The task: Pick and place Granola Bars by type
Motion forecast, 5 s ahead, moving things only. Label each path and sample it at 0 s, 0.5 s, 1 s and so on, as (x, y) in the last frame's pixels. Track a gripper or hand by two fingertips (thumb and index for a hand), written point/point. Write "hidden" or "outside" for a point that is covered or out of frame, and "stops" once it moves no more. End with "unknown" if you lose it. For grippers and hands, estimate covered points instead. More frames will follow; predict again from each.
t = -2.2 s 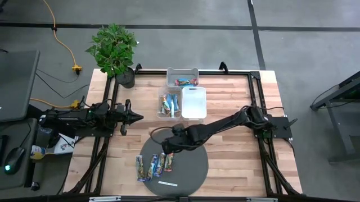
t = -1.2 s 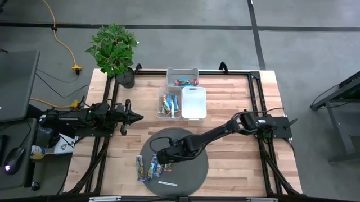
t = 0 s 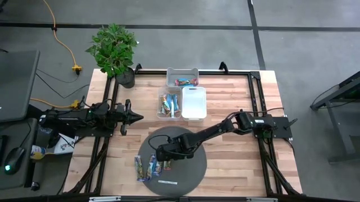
red and blue granola bar: (168, 160) (167, 160) (164, 154) (162, 146) (162, 146) (162, 146) (162, 148) (162, 148) (160, 147) stops
robot's right gripper: (167, 158)/(173, 157) (168, 157)/(171, 157) (162, 156)/(165, 156) (157, 143)/(160, 142) (157, 145)/(160, 143) (157, 145)/(160, 142) (157, 149)/(162, 143) (158, 146)/(162, 137) (158, 146)/(162, 138) (157, 147)/(162, 139) (157, 149)/(161, 143)

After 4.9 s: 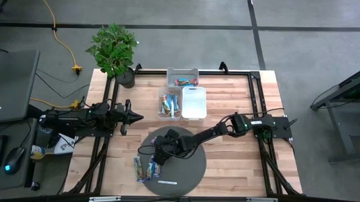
red and blue granola bar: (159, 146) (158, 148) (157, 148) (156, 146) (153, 141) (153, 121) (152, 107) (156, 82) (164, 66) (176, 64) (188, 67)
robot's right gripper: (157, 149)/(161, 142) (158, 148)/(160, 145) (156, 147)/(157, 145) (154, 147)/(155, 145) (151, 140)/(152, 138) (149, 121)/(151, 119) (149, 106)/(151, 104) (153, 82)/(155, 81) (161, 62)/(163, 61) (172, 65)/(174, 64) (185, 69)/(186, 67)

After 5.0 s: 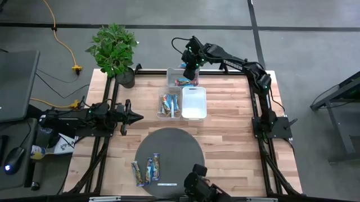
red and blue granola bar: (188, 67) (188, 72) (187, 75) (185, 76) (183, 77) stops
operator's hand: outside (214, 190)/(204, 180) (211, 191)/(201, 180) (209, 193)/(200, 183) (207, 195)/(199, 185) outside outside outside outside outside outside
robot's right gripper: (185, 69)/(186, 67) (186, 73)/(186, 72) (184, 76)/(184, 74) (181, 80)/(181, 78) (180, 82)/(181, 77) (181, 77)/(182, 72) (187, 87)/(188, 85) (192, 97)/(192, 97) (198, 97)/(198, 97) (220, 100)/(220, 100) (231, 102)/(231, 102)

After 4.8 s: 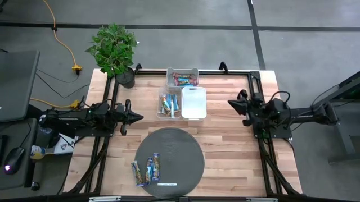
robot's left gripper: (143, 118)/(143, 118) (143, 118)/(143, 118) (143, 118)/(143, 118) (143, 118)/(143, 118) (143, 117)/(143, 117) (132, 110)/(132, 110) (120, 105)/(120, 105) (127, 111)/(127, 111) (130, 136)/(130, 136) (126, 151)/(126, 151) (138, 160)/(138, 160)
robot's right gripper: (227, 102)/(227, 102) (232, 102)/(232, 102) (224, 108)/(224, 108) (222, 122)/(222, 122) stops

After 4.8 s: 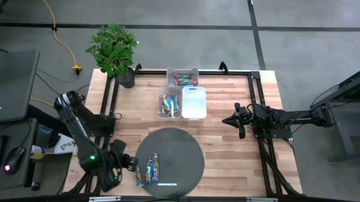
robot's left gripper: (132, 158)/(132, 158) (144, 165)/(144, 165) (141, 171)/(141, 171) (137, 169)/(143, 170) (132, 168)/(141, 168) (132, 169)/(141, 170) (134, 170)/(142, 171) (138, 171)/(141, 171) (133, 170)/(136, 170) (134, 171)/(137, 171) (160, 158)/(162, 159)

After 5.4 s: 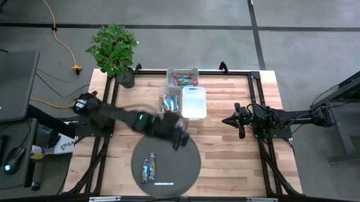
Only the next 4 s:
dark green granola bar: (181, 136) (185, 122) (190, 108) (190, 101) stops
robot's left gripper: (181, 130)/(184, 131) (194, 96)/(196, 97) (197, 97)/(199, 98) (191, 96)/(193, 97) (188, 97)/(191, 97) (188, 98)/(192, 99) (190, 99)/(195, 100) (193, 98)/(197, 101) (175, 102)/(179, 106)

